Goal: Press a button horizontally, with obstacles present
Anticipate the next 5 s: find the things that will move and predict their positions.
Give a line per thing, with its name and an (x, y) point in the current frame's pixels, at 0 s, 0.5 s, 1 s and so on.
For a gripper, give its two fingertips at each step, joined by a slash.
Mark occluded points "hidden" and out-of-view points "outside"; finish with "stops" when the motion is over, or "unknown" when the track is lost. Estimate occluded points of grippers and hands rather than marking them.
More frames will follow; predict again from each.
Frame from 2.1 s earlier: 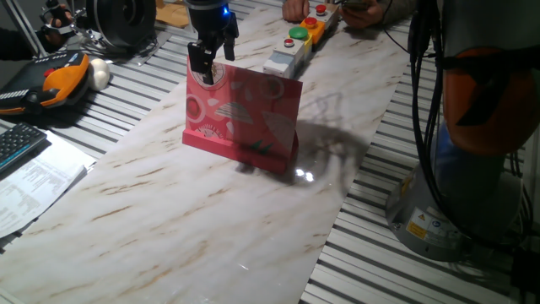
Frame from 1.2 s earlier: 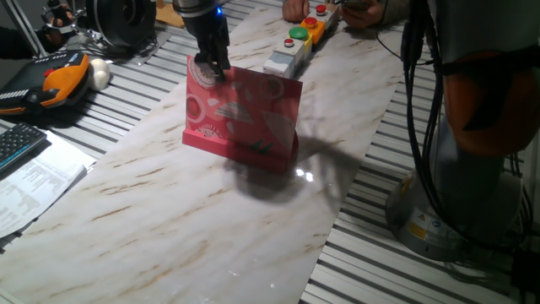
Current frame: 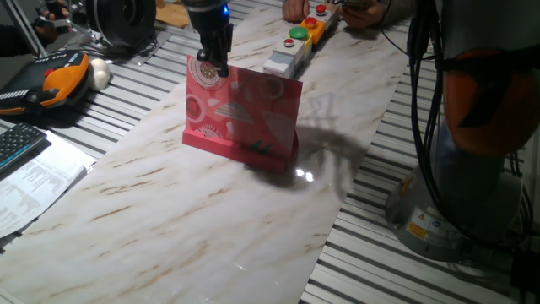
gripper: (223, 73)/(223, 73) (223, 73)/(223, 73) (223, 73)/(223, 73) (221, 58)/(221, 58) (232, 47)/(232, 47) (247, 51)/(247, 51) (250, 48)/(250, 48) (251, 48)/(251, 48) (251, 50)/(251, 50) (258, 63)/(258, 63) (260, 69)/(260, 69)

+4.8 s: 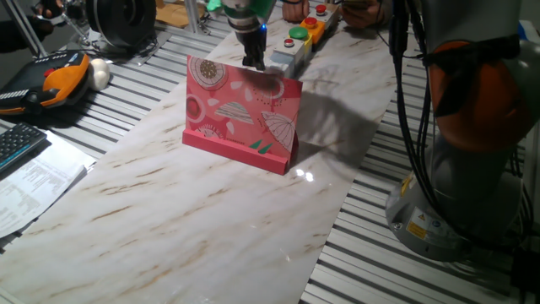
gripper: (260, 67)/(260, 67) (260, 73)/(260, 73) (260, 74)/(260, 74) (260, 75)/(260, 75) (262, 80)/(262, 80) (266, 83)/(266, 83) (268, 82)/(268, 82) (270, 81)/(270, 81) (271, 80)/(271, 80) stops

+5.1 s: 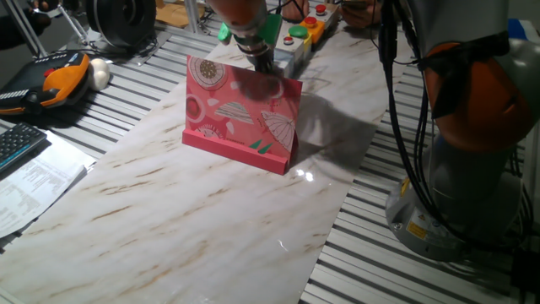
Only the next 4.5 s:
gripper: (271, 77)/(271, 77) (266, 85)/(266, 85) (263, 81)/(263, 81) (259, 68)/(259, 68) (262, 53)/(262, 53) (262, 53)/(262, 53) (262, 54)/(262, 54) (251, 47)/(251, 47) (248, 34)/(248, 34) (248, 34)/(248, 34)

